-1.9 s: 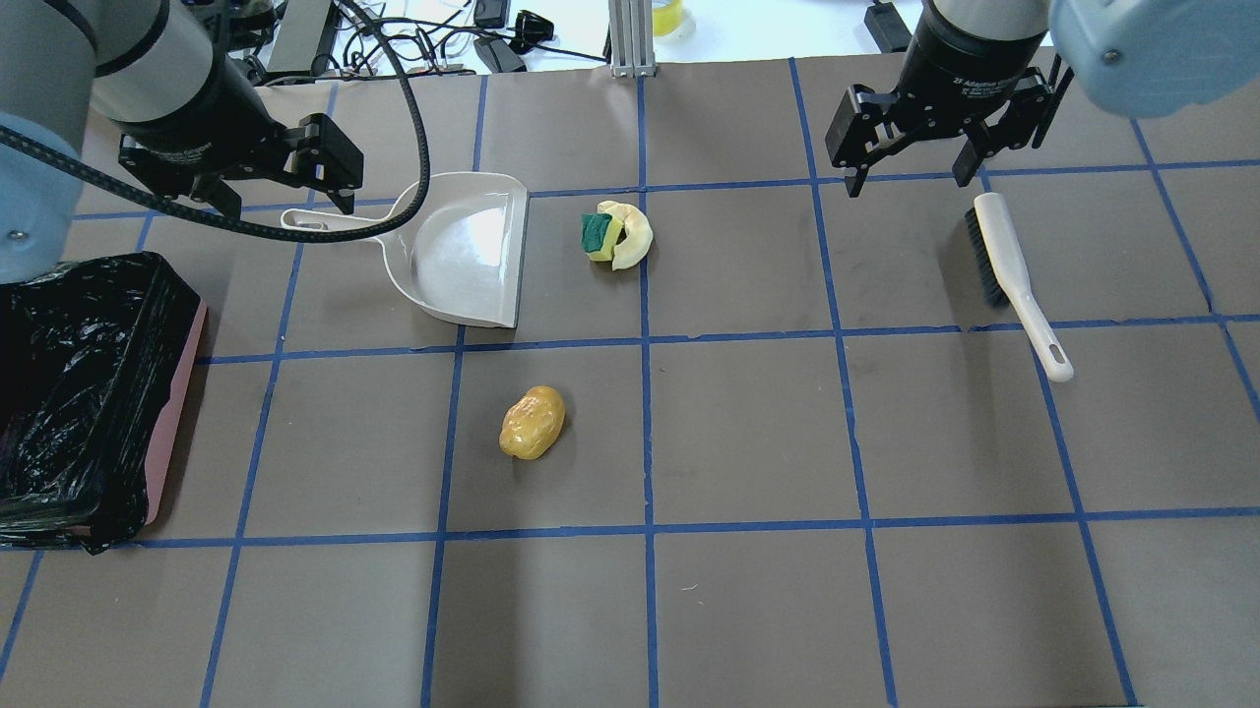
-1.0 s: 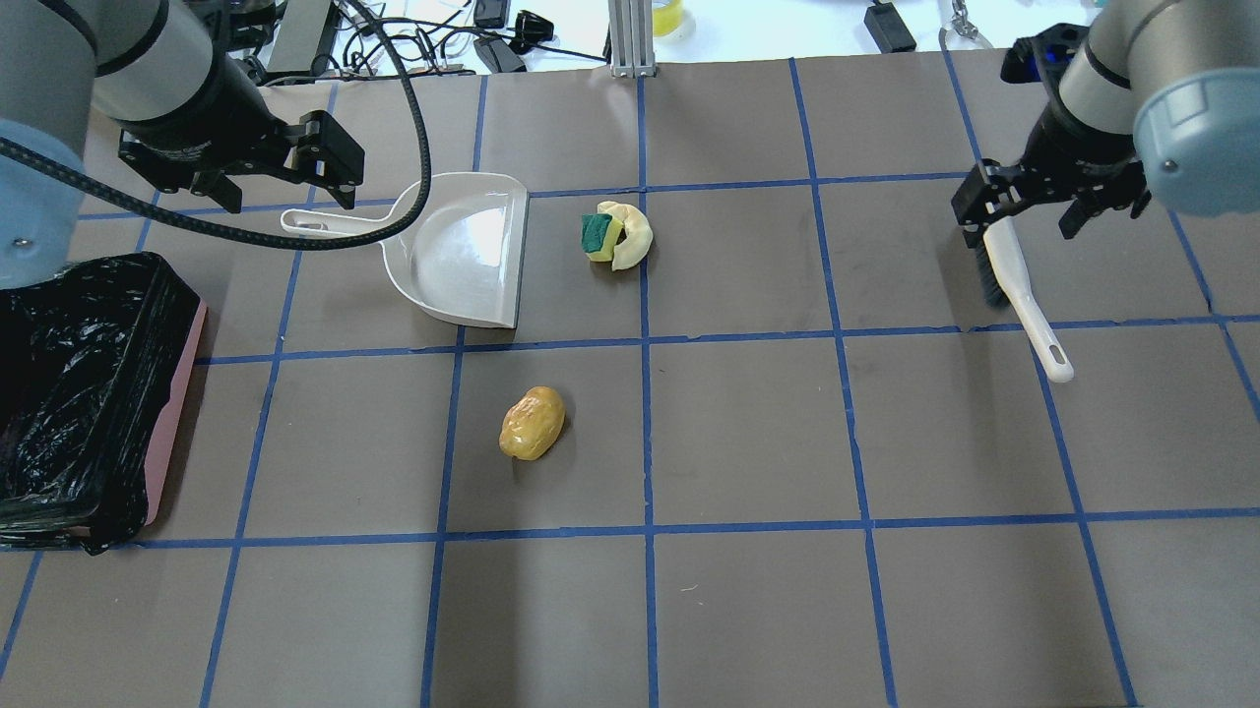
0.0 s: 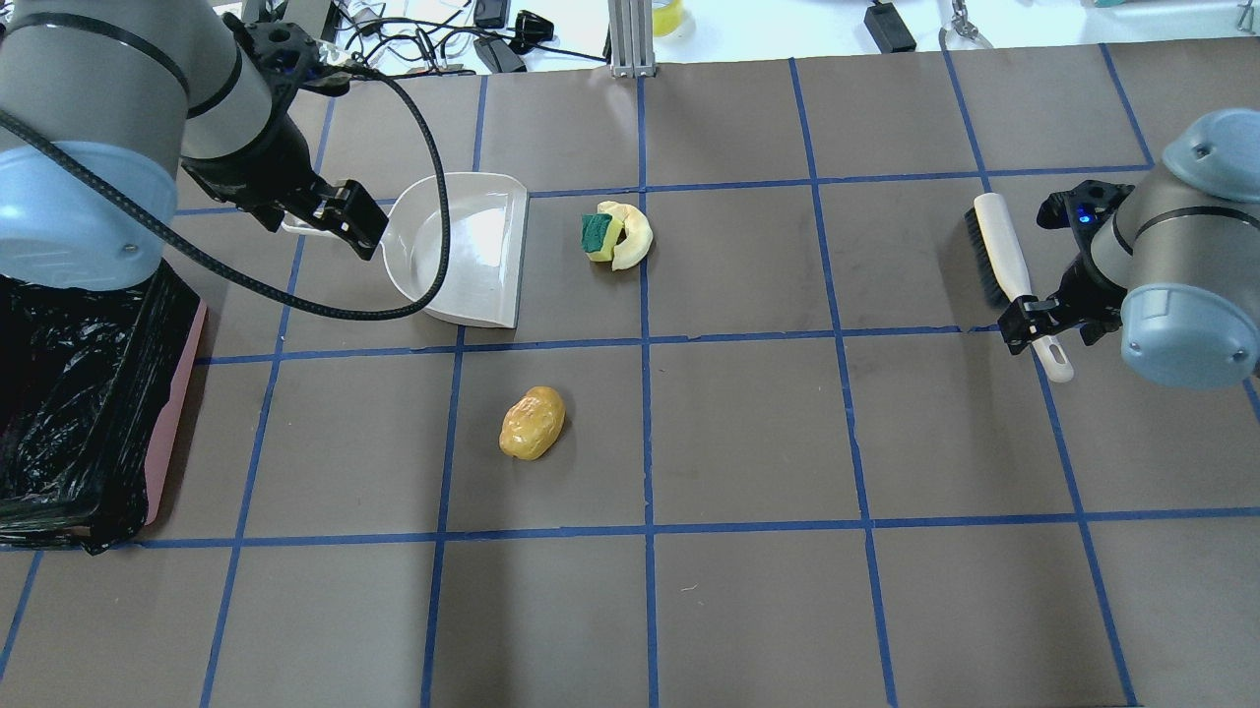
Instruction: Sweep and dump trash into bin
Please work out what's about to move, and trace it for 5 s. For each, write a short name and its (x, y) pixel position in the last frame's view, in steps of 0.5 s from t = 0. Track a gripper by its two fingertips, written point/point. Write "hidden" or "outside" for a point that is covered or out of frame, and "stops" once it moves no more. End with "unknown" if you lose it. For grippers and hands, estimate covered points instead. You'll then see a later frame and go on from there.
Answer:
white brush with black bristles: (1012, 277) (1012, 277) (1012, 277) (1013, 277) (1020, 250) (975, 196) (876, 197) (761, 218) (697, 235) (647, 248) (597, 249)
yellow and green sponge: (601, 236) (601, 236) (601, 236) (601, 236) (601, 236) (601, 236) (601, 236) (601, 236) (599, 236) (589, 236) (539, 233)
pale curved food piece: (630, 234) (630, 234) (630, 234) (630, 234) (630, 234) (630, 234) (630, 234) (630, 234) (627, 234) (617, 234) (568, 235)
robot's left gripper: (293, 232)/(376, 257) (326, 234)/(391, 269) (334, 226)/(351, 284) (334, 205)/(328, 264) (343, 209)/(337, 267) (346, 212)/(340, 267) (348, 229)/(345, 257) stops
robot's right gripper: (1014, 345)/(1083, 336) (1011, 342)/(1074, 335) (1017, 347)/(1060, 343) (1029, 346)/(1056, 343) (1034, 324)/(1056, 322) (995, 267)/(1019, 268) (833, 256)/(858, 258) (744, 284)/(766, 284) (692, 303)/(713, 303) (643, 316)/(663, 318) (569, 318)/(589, 322)

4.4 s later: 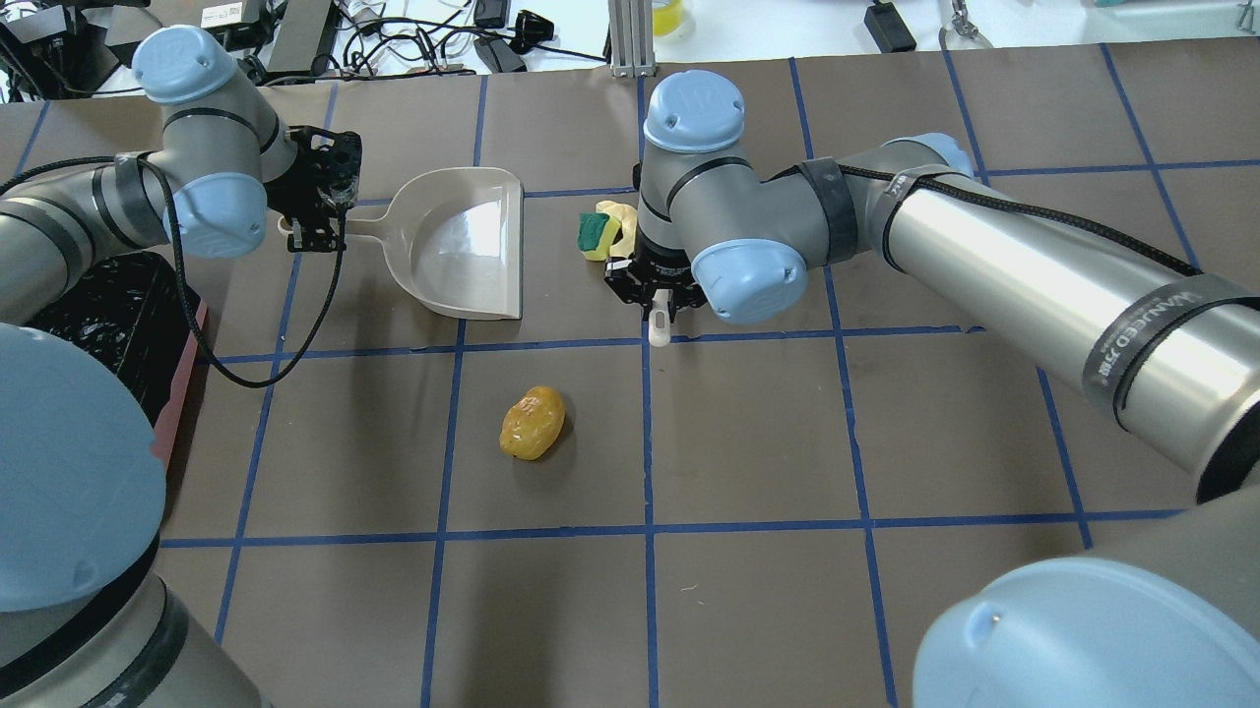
white dustpan: (441, 240) (441, 240) (441, 240) (441, 240) (430, 250) (405, 284) (403, 360) (407, 423) (411, 432) stops
white brush with black bristles: (654, 248) (604, 249) (554, 251) (534, 253) (606, 286) (642, 371) (629, 447) (612, 468) (592, 475) (544, 478) (497, 462)
yellow and green sponge: (596, 236) (546, 233) (495, 230) (456, 228) (443, 236) (421, 267) (419, 340) (421, 400) (425, 408) (431, 411) hidden
pale curved food piece: (624, 234) (575, 235) (526, 235) (488, 236) (475, 246) (453, 277) (453, 351) (456, 411) (459, 420) (465, 423) hidden
robot's left gripper: (348, 229)/(346, 250) (349, 230)/(347, 250) (349, 230)/(347, 250) (350, 231)/(348, 252) (334, 228)/(330, 250) (301, 264)/(295, 286) (294, 340)/(286, 364) (301, 394)/(293, 419) (305, 399)/(297, 424) stops
robot's right gripper: (648, 314)/(669, 316) (583, 317)/(603, 320) (497, 332)/(517, 336) (532, 318)/(554, 321) (606, 357)/(630, 361) (644, 450)/(669, 456) (607, 518)/(633, 524) (592, 533)/(617, 539) (560, 541)/(583, 548) (516, 541)/(539, 548) (440, 526)/(462, 534)

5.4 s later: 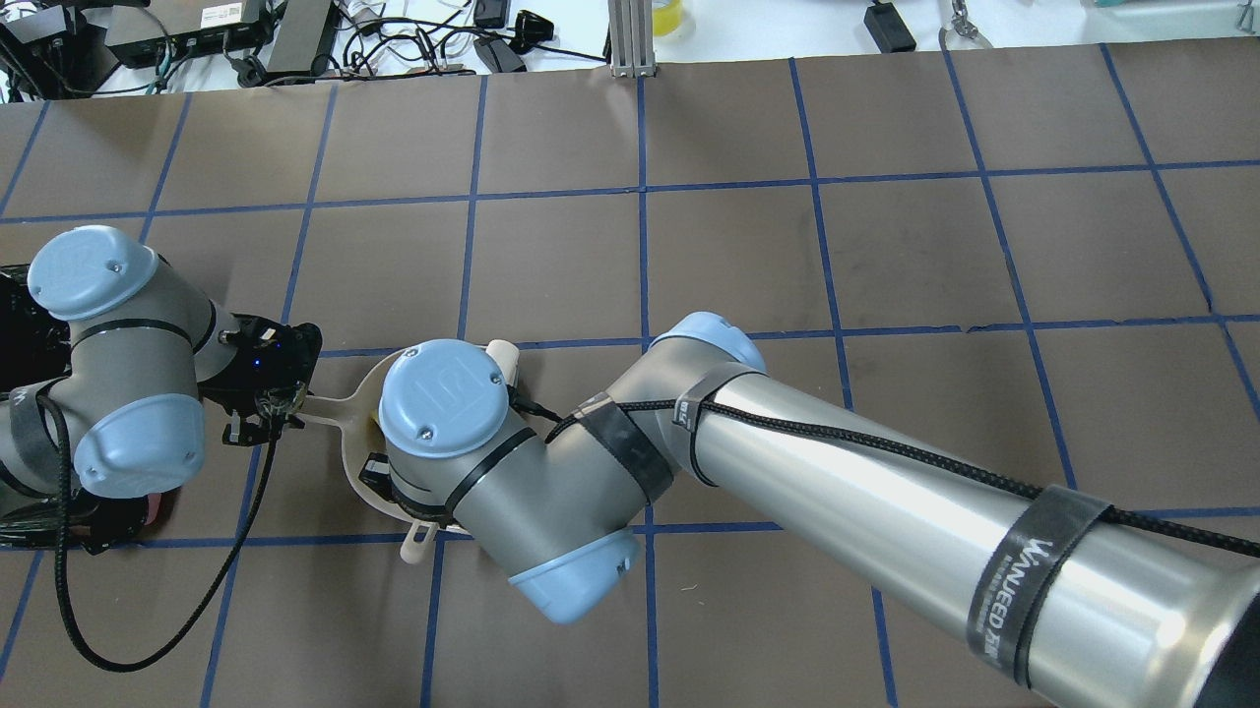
white dustpan: (415, 433) (420, 428) (429, 393) (393, 321) (281, 295) (142, 291) hidden hidden hidden hidden (0, 207)
white brush with black bristles: (459, 450) (503, 413) (615, 329) (796, 231) (920, 205) (1012, 213) (1011, 226) (1009, 240) (1008, 253) (1011, 261) (1012, 264)
yellow and green sponge: hidden (404, 415) (409, 384) (374, 323) (263, 306) (126, 311) hidden hidden hidden (6, 389) (17, 387)
pale curved food piece: hidden (443, 421) (450, 389) (416, 322) (306, 302) (167, 307) hidden hidden hidden (92, 417) (92, 417)
orange-yellow potato: hidden (459, 364) (460, 330) (415, 257) (296, 229) (151, 225) (102, 262) (54, 300) (5, 337) (93, 331) (129, 335)
robot's left gripper: (314, 402)/(306, 427) (317, 400)/(310, 425) (328, 378)/(323, 403) (296, 317)/(295, 343) (187, 291)/(188, 318) (32, 313)/(30, 341) outside outside outside outside outside
robot's right gripper: (421, 510)/(443, 519) (482, 471)/(504, 479) (601, 399)/(624, 403) (787, 296)/(810, 298) (957, 252)/(979, 253) (1024, 277)/(1046, 277) (1029, 307)/(1051, 307) (1029, 309)/(1050, 308) (1025, 310)/(1053, 309) (1024, 306)/(1062, 305) (1017, 310)/(1064, 310)

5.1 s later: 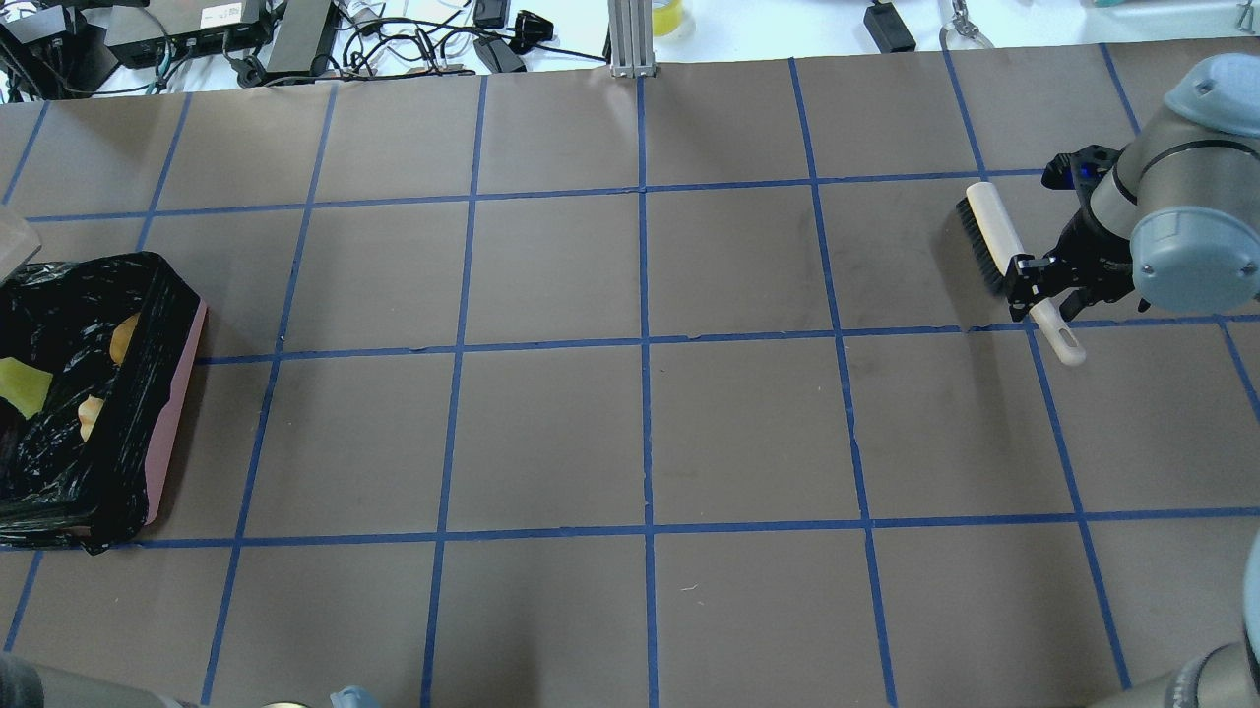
white dustpan: (0, 207) (77, 138) (268, 121) (392, 165) (419, 201) (441, 236) (453, 242) stops
robot's left gripper: outside outside (141, 36)/(131, 64) (290, 126)/(285, 151) (336, 200)/(332, 221) (351, 221)/(347, 241) (363, 229)/(359, 249) (363, 212)/(356, 259) (364, 184)/(371, 246) (320, 240)/(351, 300) (245, 270)/(322, 300)
robot's right gripper: (1015, 313)/(1062, 314) (1009, 318)/(1058, 322) (1005, 311)/(1060, 319) (1022, 262)/(1084, 270) (981, 182)/(1055, 187) (902, 170)/(990, 173) (892, 185)/(996, 187) stops

